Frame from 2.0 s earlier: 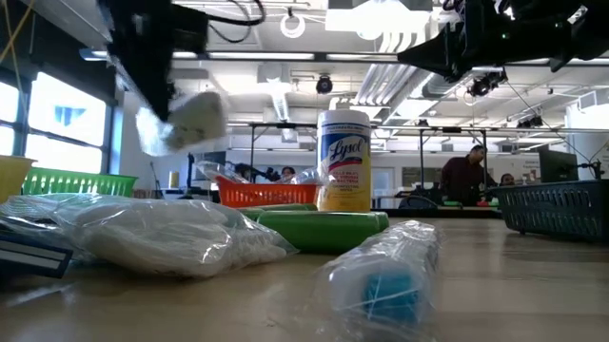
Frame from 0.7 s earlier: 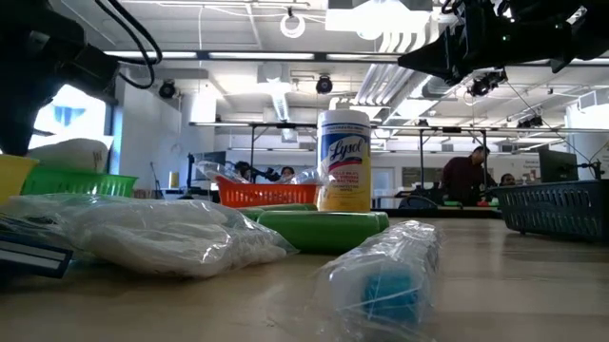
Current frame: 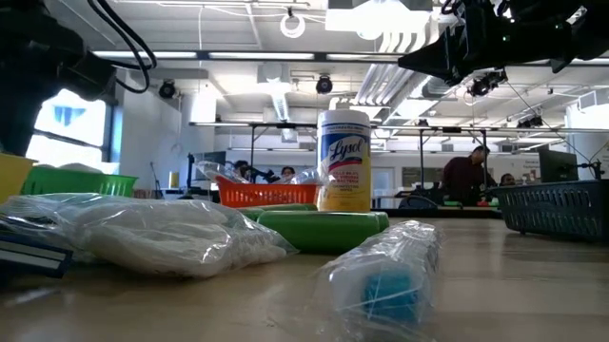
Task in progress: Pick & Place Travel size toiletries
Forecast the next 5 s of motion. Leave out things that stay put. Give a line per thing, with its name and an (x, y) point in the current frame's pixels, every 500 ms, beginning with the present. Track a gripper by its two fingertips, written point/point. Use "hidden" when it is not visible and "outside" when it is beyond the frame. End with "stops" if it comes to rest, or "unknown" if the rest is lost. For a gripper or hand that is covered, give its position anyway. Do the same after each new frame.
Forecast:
green plastic basket: (72, 194) (72, 194) (72, 194) (75, 193) (83, 192) stops
robot's left gripper: (4, 164)/(13, 157) (3, 144)/(15, 138) (12, 153)/(13, 153) outside outside (7, 160)/(7, 160) (139, 98)/(139, 98) (140, 93)/(140, 93) (104, 125)/(103, 124) (115, 142)/(116, 135) (71, 204)/(68, 206)

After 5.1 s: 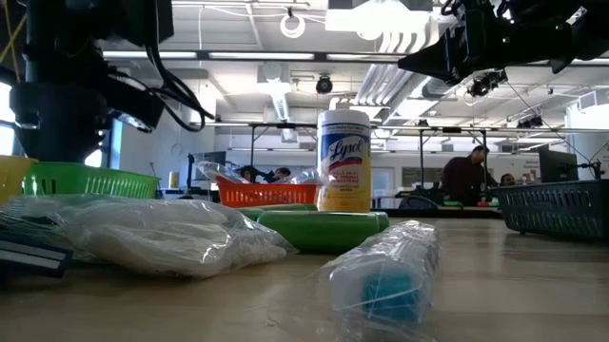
white plastic-wrapped vanity pack: hidden hidden (88, 179) (140, 77) (187, 23) (225, 41) (263, 59) (278, 67) (277, 67) (278, 66) (298, 54)
robot's left gripper: (66, 209)/(62, 213) (60, 210)/(59, 211) (61, 174)/(61, 174) (144, 54)/(144, 54) (200, 22)/(200, 22) (232, 59)/(232, 59) (268, 58)/(268, 58) (276, 62)/(276, 62) stops
robot's right gripper: (398, 64)/(398, 64) (398, 63)/(398, 63) (398, 63)/(398, 63) (398, 65)/(398, 65) (399, 53)/(399, 53) (392, 38)/(391, 39) (362, 35)/(361, 53) (298, 39)/(307, 60) (274, 46)/(285, 64) (282, 57)/(283, 59) (284, 57)/(284, 58)

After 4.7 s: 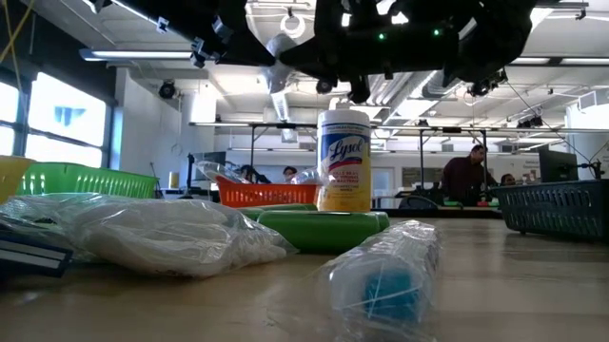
white plastic-wrapped vanity pack: (280, 65) (310, 46) (341, 28) hidden hidden hidden hidden hidden hidden hidden hidden
robot's left gripper: (276, 63)/(276, 63) (269, 49)/(276, 45) (250, 46)/(255, 39) (244, 60)/(249, 56) (244, 60)/(249, 56) (244, 60)/(249, 56) (244, 60)/(249, 56) (244, 60)/(248, 56) (244, 60)/(248, 56) (245, 63)/(249, 59) (246, 80)/(248, 74)
robot's right gripper: (283, 57)/(284, 58) (291, 51)/(291, 52) (333, 30)/(334, 30) outside outside outside outside outside outside (488, 19)/(484, 37) (422, 29)/(422, 39)

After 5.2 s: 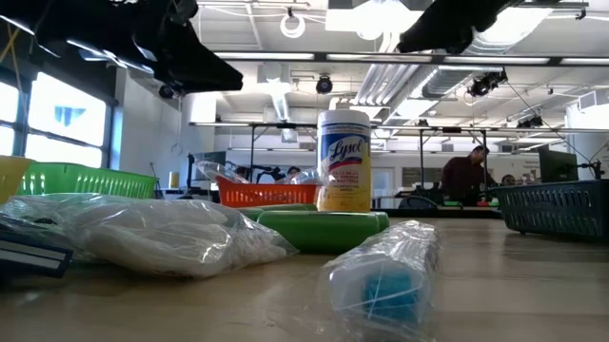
robot's left gripper: (243, 84)/(243, 77) (244, 87)/(244, 81) (240, 97)/(240, 90) (237, 104)/(238, 96) (242, 116)/(244, 111) (242, 118)/(244, 114) (240, 125)/(242, 117) (254, 141)/(262, 132) (258, 174)/(272, 171) (270, 178)/(286, 170) (263, 218)/(279, 217)
robot's right gripper: (403, 43)/(401, 50) (373, 83)/(373, 84) (372, 101)/(372, 101) (370, 99)/(370, 99) (370, 96)/(370, 96) (371, 99)/(371, 99) (371, 98)/(371, 98) (371, 98)/(371, 98) (372, 99)/(372, 99) stops

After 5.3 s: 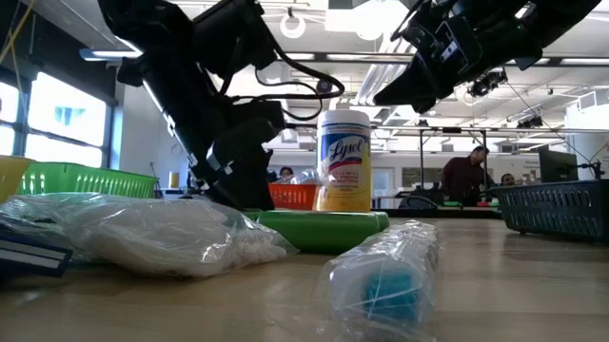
small green bottle: (272, 218) (268, 195) (264, 173) (262, 146) (271, 104) (270, 77) (256, 74) (247, 67) (247, 59) (248, 56) (251, 54)
robot's left gripper: (255, 233)/(270, 236) (254, 236)/(266, 239) (257, 234)/(266, 235) (273, 137)/(281, 130) (290, 64)/(297, 54) (271, 77)/(273, 62) (263, 76)/(263, 61) (263, 70)/(261, 56) (264, 62)/(261, 48) (265, 56)/(261, 41) (272, 57)/(269, 42)
robot's right gripper: (375, 101)/(375, 102) (376, 103)/(376, 103) (376, 103)/(376, 103) (386, 75)/(386, 75) (400, 46)/(400, 46) (403, 41)/(403, 41) outside (319, 45)/(319, 45) (309, 29)/(308, 56) (304, 30)/(303, 67) (261, 17)/(263, 55)

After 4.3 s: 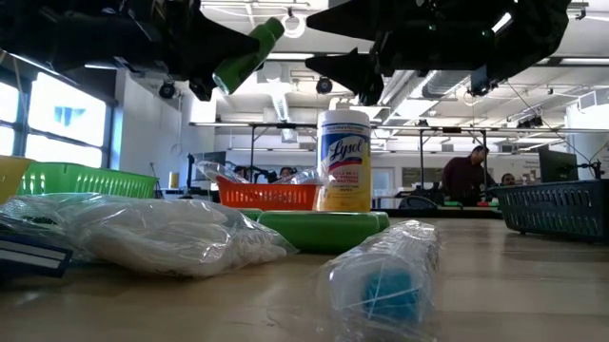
small green bottle: (247, 57) (250, 55) (252, 53) (253, 52) (252, 56) (252, 60) (252, 65) (251, 65) (258, 66) (284, 64) (378, 56)
robot's left gripper: (264, 61)/(261, 45) (270, 53)/(267, 37) (272, 55)/(269, 40) (272, 52)/(269, 36) (272, 53)/(269, 38) (272, 55)/(269, 40) (271, 66)/(269, 49) (271, 69)/(269, 48) (271, 64)/(268, 44) (248, 55)/(242, 35) (246, 56)/(240, 37)
robot's right gripper: (309, 25)/(308, 62) (273, 27)/(274, 65) (257, 17)/(260, 53) (258, 17)/(259, 50) (258, 23)/(260, 48) (258, 25)/(260, 48) (258, 28)/(260, 50) (259, 28)/(259, 47) (259, 29)/(259, 48) (276, 31)/(277, 49) (369, 21)/(365, 41)

